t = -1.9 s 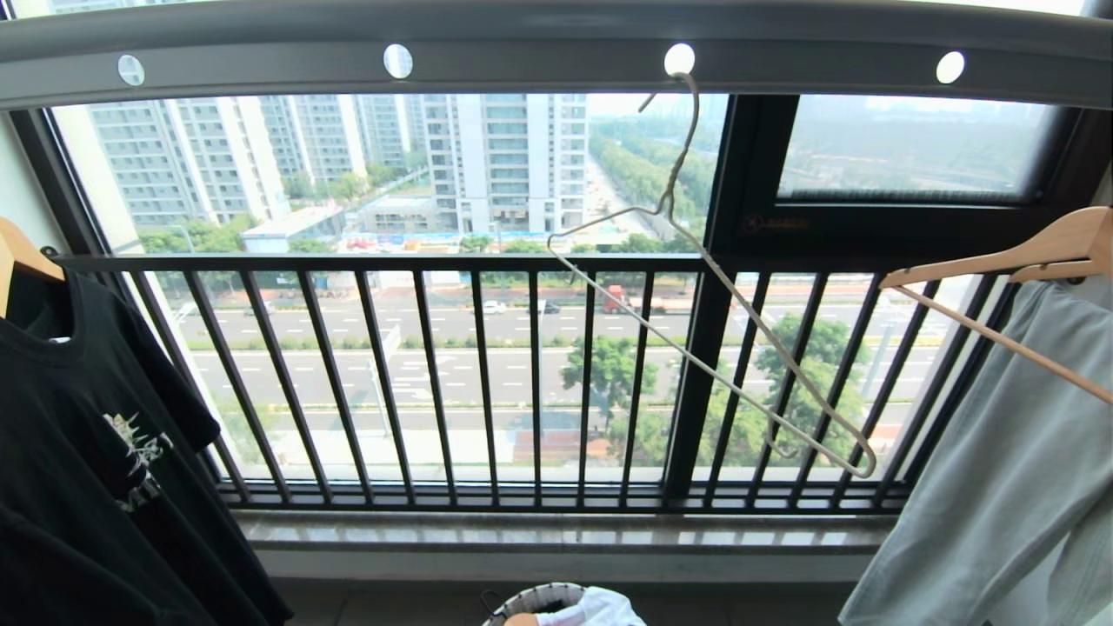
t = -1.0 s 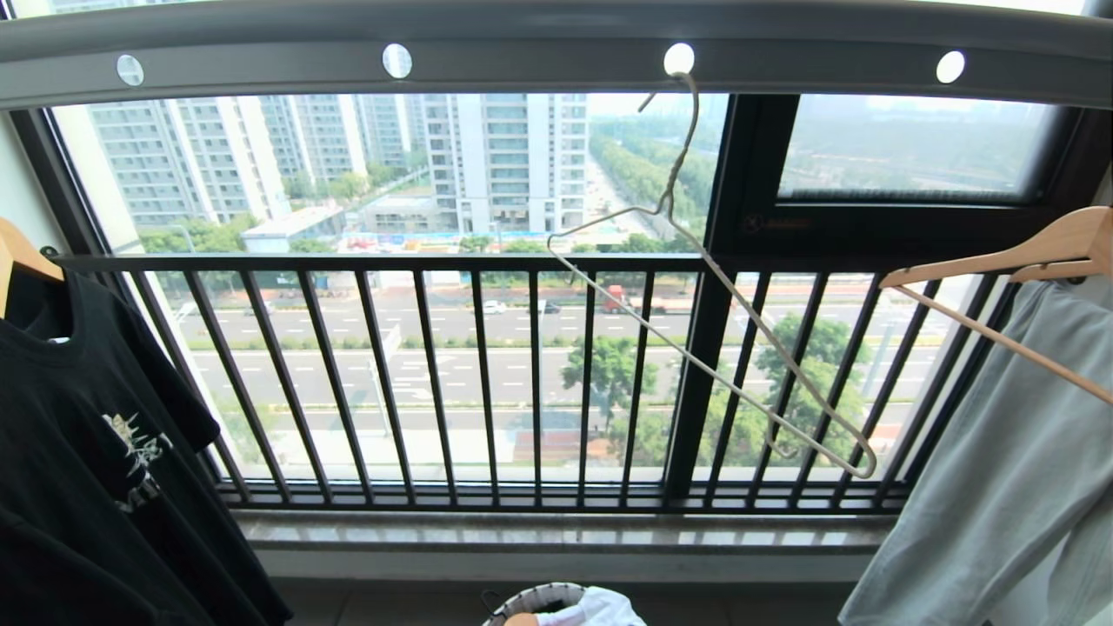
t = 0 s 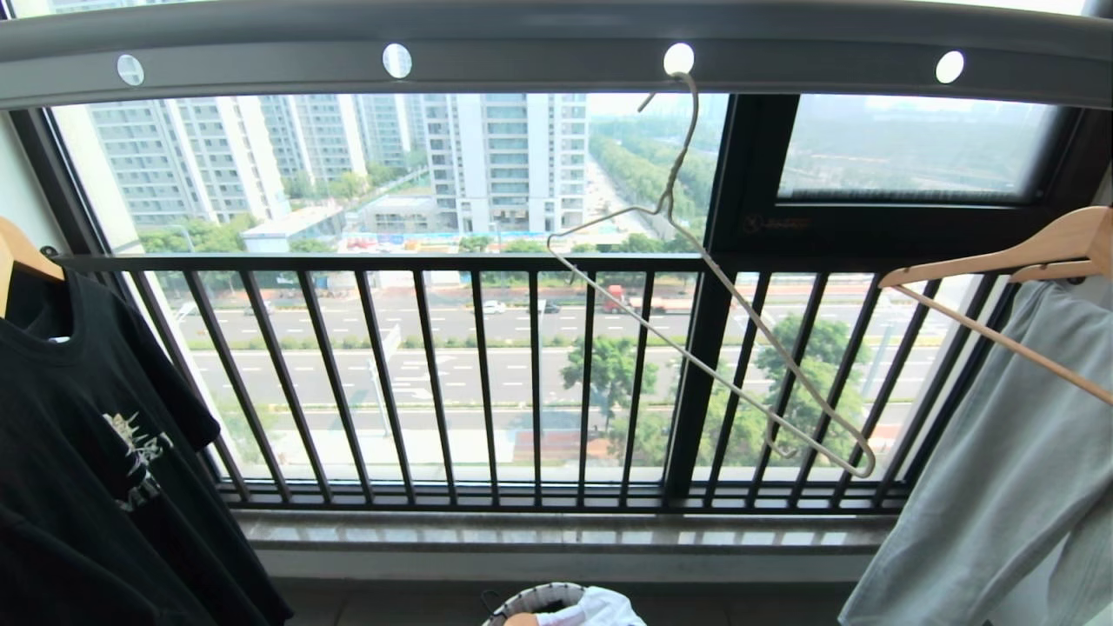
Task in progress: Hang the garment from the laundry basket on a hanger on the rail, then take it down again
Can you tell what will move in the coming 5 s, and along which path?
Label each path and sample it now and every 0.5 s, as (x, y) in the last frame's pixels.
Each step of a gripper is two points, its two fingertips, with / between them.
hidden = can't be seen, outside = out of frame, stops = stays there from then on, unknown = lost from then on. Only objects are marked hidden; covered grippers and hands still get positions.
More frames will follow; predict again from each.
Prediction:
white wire hanger: (706, 289) (706, 289) (710, 289) (701, 286) (697, 278) (752, 272) (782, 276) (809, 281) (910, 289) (1089, 303) (1111, 356)
robot's right gripper: outside (899, 332)/(935, 312) (705, 304)/(778, 270) (653, 311)/(721, 274) (673, 301)/(684, 295) (684, 299)/(695, 293) (702, 296)/(712, 290) (687, 283)/(698, 274) (817, 278)/(827, 269) (1098, 326)/(1106, 317) outside

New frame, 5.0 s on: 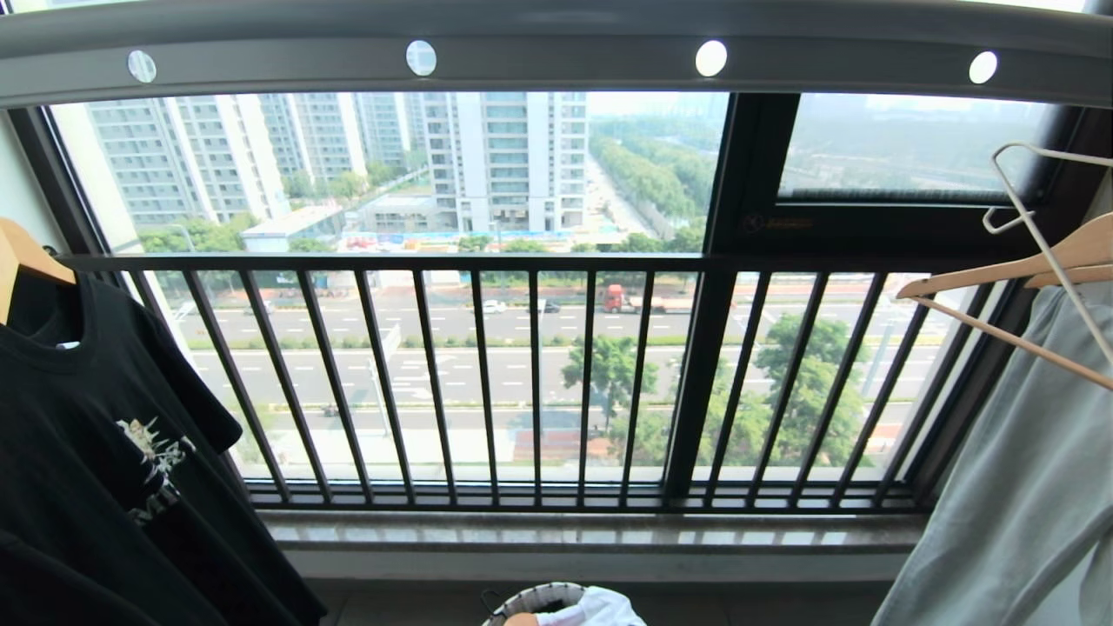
white wire hanger: (1111, 356) (1111, 389) (1111, 400) (1107, 428) (1017, 452) (955, 449) (893, 446) (835, 444) stops
robot's right gripper: outside outside outside outside outside (934, 546)/(924, 524) (828, 521)/(824, 505) (817, 537)/(813, 521) stops

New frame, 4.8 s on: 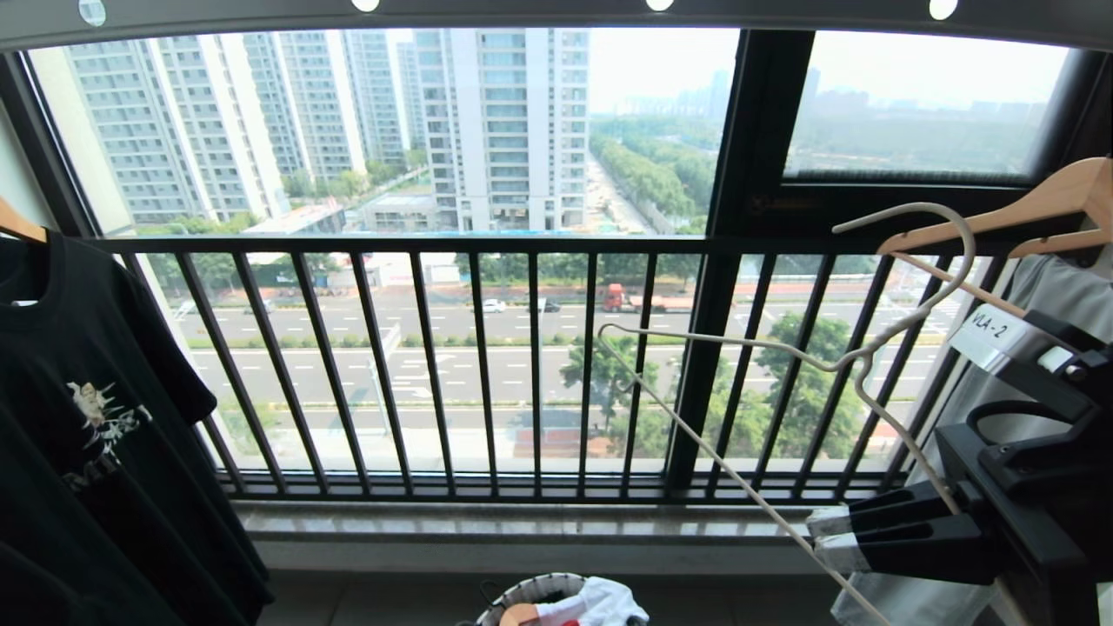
red T-shirt with white lettering: (546, 622) (540, 619) (535, 616) (529, 612) (523, 600) (518, 588) (514, 578) (511, 571) stops
robot's right gripper: (817, 539)/(813, 523) (819, 537)/(815, 521) (819, 540)/(816, 523) (809, 526)/(806, 510) (809, 529)/(806, 512) (809, 533)/(806, 516) (810, 534)/(807, 518) (813, 534)/(810, 517) (814, 533)/(811, 516) (798, 513)/(795, 497) (794, 513)/(792, 498)

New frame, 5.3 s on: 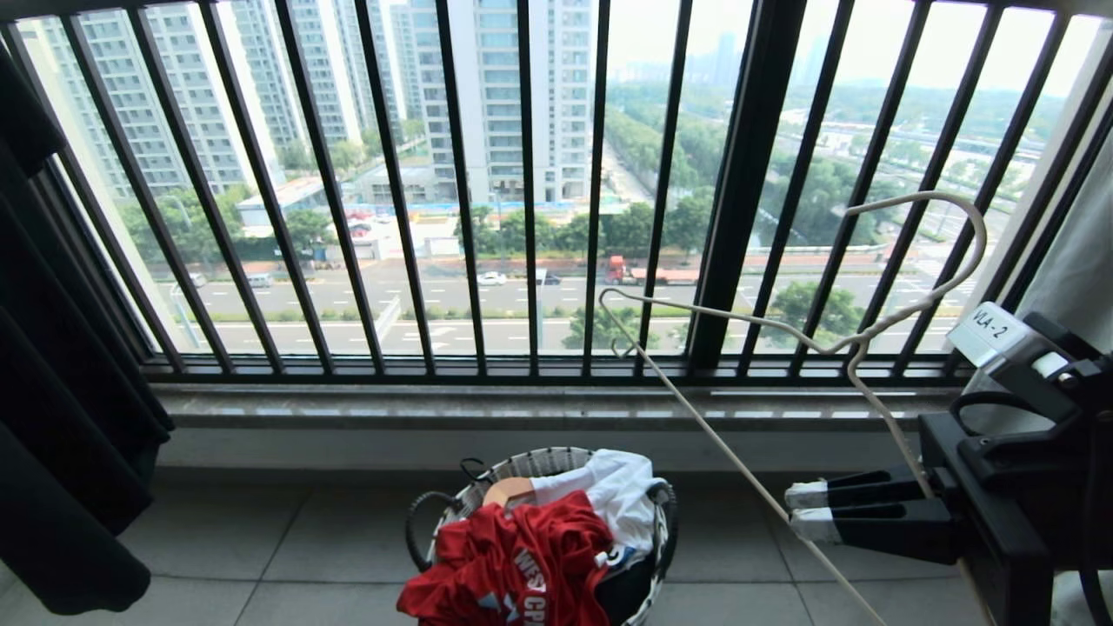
white wire hanger: (826, 426) (832, 420) (837, 419) (837, 419) (839, 418) (834, 420) (809, 431) (789, 437) (808, 402) (830, 366) (827, 367)
red T-shirt with white lettering: (510, 565) (507, 557) (504, 548) (502, 540) (500, 533) stops
robot's left gripper: outside outside outside outside outside outside outside outside (231, 443)/(234, 445) (482, 451)/(490, 455) (514, 461)/(565, 482)
robot's right gripper: (795, 512)/(793, 496) (799, 509)/(797, 493) (802, 512)/(800, 495) (804, 513)/(802, 497) (806, 513)/(803, 496) (805, 513)/(803, 497) (785, 519)/(783, 503) (767, 521)/(766, 507) (771, 469)/(771, 457) (784, 408)/(785, 400) (779, 411)/(780, 403)

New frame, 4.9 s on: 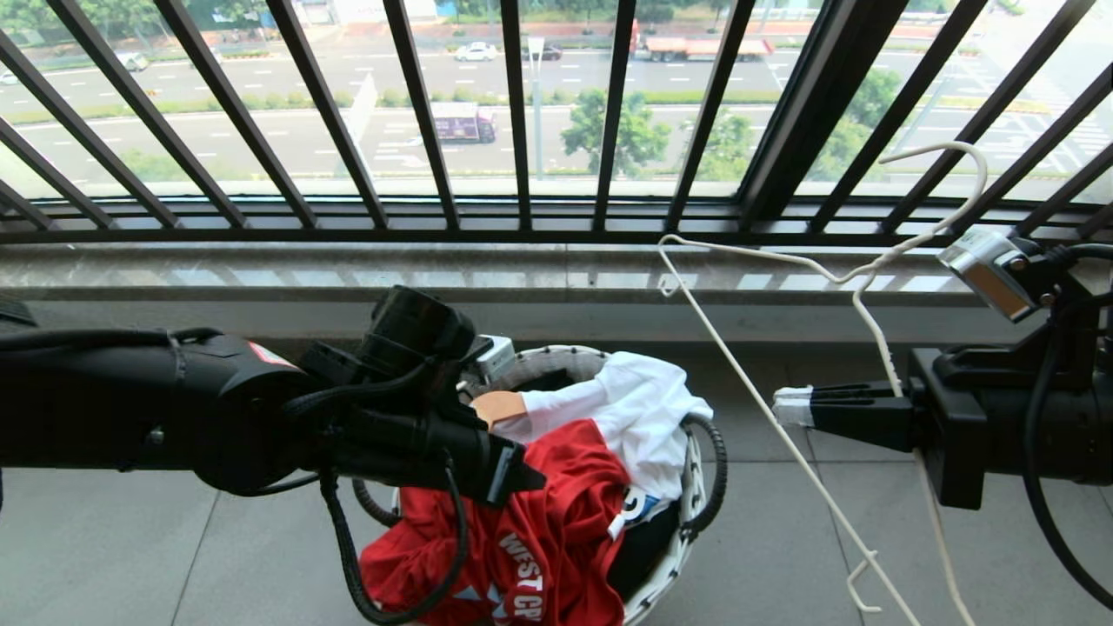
white wire hanger: (830, 365) (821, 370) (823, 369) (828, 363) (836, 354) (844, 346) stops
red T-shirt with white lettering: (497, 529) (497, 529) (497, 529) (491, 518) (484, 499) (478, 499) (476, 530) (478, 540) stops
robot's left gripper: (510, 464)/(552, 482) (517, 473)/(580, 502) (540, 497)/(544, 499) (502, 464)/(505, 466) (460, 399)/(464, 401) (435, 398)/(439, 401) (406, 505)/(409, 508) (413, 544)/(416, 550) (408, 499)/(448, 568) (450, 475)/(501, 555) (460, 470)/(480, 496)
robot's right gripper: (781, 409)/(782, 401) (776, 413)/(777, 405) (777, 411)/(778, 403) (779, 409)/(780, 401) (780, 394)/(783, 387) (782, 372)/(786, 367) stops

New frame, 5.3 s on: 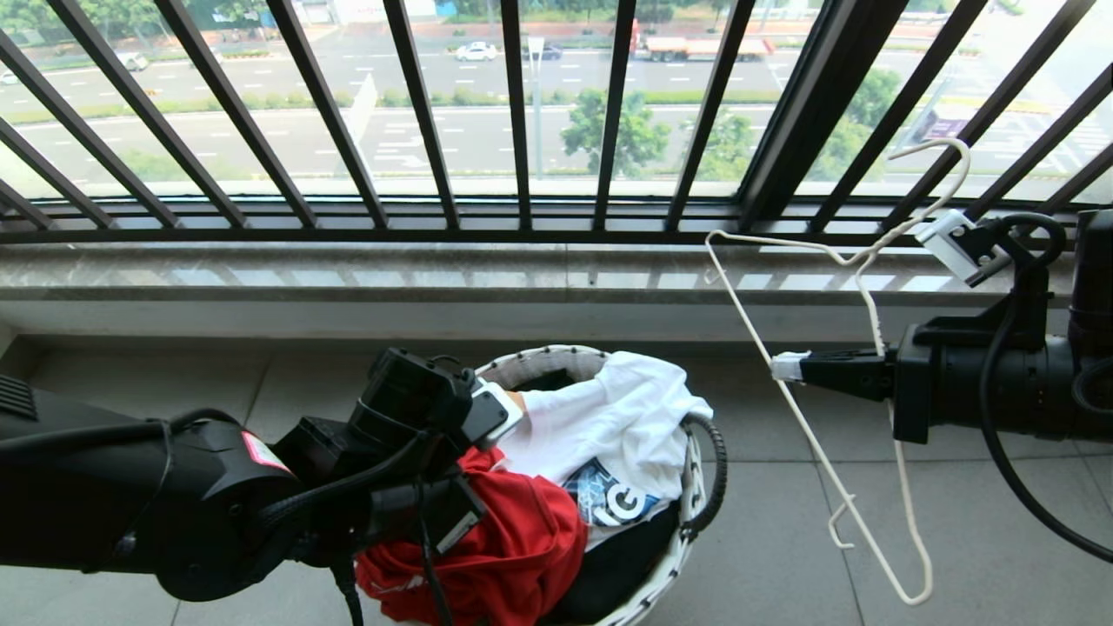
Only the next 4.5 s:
white wire hanger: (842, 341) (856, 330) (873, 317) (889, 306) stops
red T-shirt with white lettering: (475, 537) (475, 500) (480, 505) stops
robot's left gripper: (468, 472)/(471, 475) (496, 382)/(500, 384) (499, 370)/(504, 373) (514, 516)/(517, 520) (501, 520)/(517, 553) (475, 461)/(521, 538) (433, 477)/(475, 577) (428, 475)/(471, 579) (437, 462)/(485, 556) (459, 464)/(484, 506)
robot's right gripper: (779, 366)/(784, 362) (789, 355)/(794, 351) (807, 338)/(812, 335) (820, 327)/(825, 324) stops

